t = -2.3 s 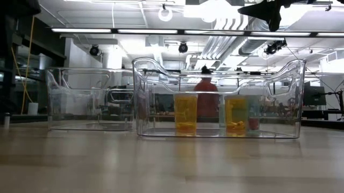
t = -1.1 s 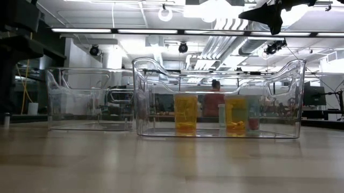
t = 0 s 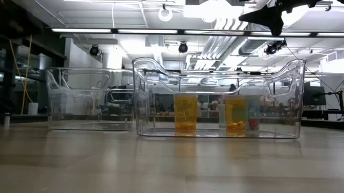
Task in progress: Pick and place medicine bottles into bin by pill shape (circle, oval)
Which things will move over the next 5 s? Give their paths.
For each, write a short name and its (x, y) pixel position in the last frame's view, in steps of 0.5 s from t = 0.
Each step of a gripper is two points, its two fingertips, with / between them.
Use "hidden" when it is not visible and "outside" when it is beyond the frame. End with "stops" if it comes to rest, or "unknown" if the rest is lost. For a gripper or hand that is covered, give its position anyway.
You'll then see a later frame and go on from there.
small teal pill bottle: hidden (99, 2) (111, 53) (116, 70) (116, 85) (111, 99) (108, 108) (108, 113) stops
robot's left gripper: outside (98, 2)/outside (111, 49)/(109, 47) (117, 66)/(115, 66) (118, 72)/(117, 71) (112, 90)/(111, 91) (110, 98)/(108, 100) (110, 97)/(107, 100) (122, 63)/(122, 62) (127, 1)/outside (123, 4)/outside
robot's right gripper: (238, 1)/(239, 19) (238, 3)/(239, 20) (238, 3)/(239, 20) (238, 7)/(240, 23) (239, 9)/(240, 25) (239, 10)/(240, 25) stops

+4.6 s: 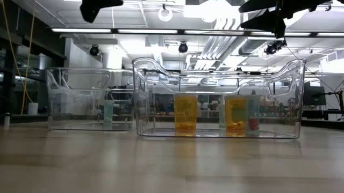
robot's right gripper: (238, 12)/(240, 26) (238, 12)/(240, 26) (239, 11)/(240, 25) (237, 12)/(240, 28) (237, 41)/(244, 51) (256, 91)/(259, 92) (247, 106)/(250, 107) (234, 113)/(237, 114) (225, 126)/(228, 126) (225, 124)/(226, 124) (220, 94)/(221, 96)

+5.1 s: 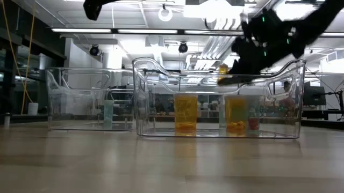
small orange pill bottle: (223, 75) (206, 30) (200, 24) (197, 24) (196, 19) (196, 19) (196, 19) (175, 20) (132, 34) (111, 85) (108, 106)
robot's left gripper: outside (157, 16)/(161, 9) (191, 17)/(197, 6) (200, 16)/(205, 3) (198, 18)/(204, 7) (199, 15)/(203, 9) (200, 14)/(202, 9) (180, 12)/(182, 8) (135, 28)/(137, 24) (119, 76)/(121, 75) (118, 97)/(120, 96)
robot's right gripper: (218, 83)/(218, 84) (201, 39)/(202, 42) (194, 33)/(194, 37) (192, 32)/(192, 37) (191, 28)/(191, 32) (191, 27)/(191, 32) (191, 27)/(190, 32) (201, 28)/(202, 37) (206, 29)/(208, 38) stops

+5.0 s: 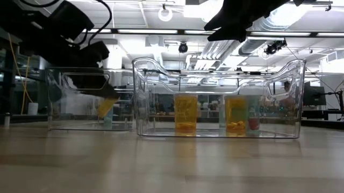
small orange pill bottle: (108, 105) (110, 113) (119, 121) stops
robot's left gripper: (118, 97)/(120, 96) (117, 99)/(120, 97) (121, 74)/(123, 66) (129, 11)/outside outside outside outside outside outside outside outside
robot's right gripper: (205, 30)/(208, 40) (205, 31)/(208, 40) (205, 31)/(208, 40) (204, 27)/(207, 37) (200, 16)/(202, 28) (203, 32)/(210, 44) (219, 86)/(230, 91) (216, 105)/(228, 108) (218, 108)/(227, 110) (206, 82)/(210, 85) outside

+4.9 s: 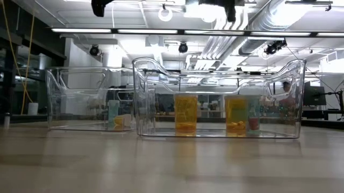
small pale green pill bottle: hidden hidden hidden (143, 58) (142, 79) (142, 94) (142, 113) stops
robot's right gripper: outside/(198, 2) outside outside (141, 60)/(145, 64) (140, 80)/(143, 83) (139, 80)/(144, 84) (160, 35)/(163, 45) outside/(211, 8) outside/(215, 3) outside/(215, 3) outside/(216, 8)

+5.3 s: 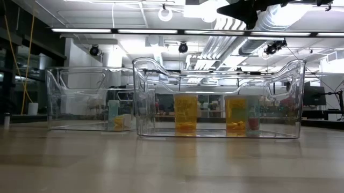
teal bottle with red pills: hidden hidden hidden hidden hidden (74, 5) hidden hidden (162, 13) (187, 70) (183, 100)
robot's left gripper: outside outside outside outside outside (78, 6)/outside outside outside (162, 18)/(162, 12) (190, 69)/(189, 68) (186, 92)/(186, 93)
robot's right gripper: outside/(216, 11) outside/(217, 14) (218, 4)/(218, 18) (218, 4)/(218, 18) (218, 5)/(218, 19) (218, 4)/(218, 19) outside/(217, 12) outside/(216, 10) outside/(217, 10) outside/(217, 13) outside/(217, 14)

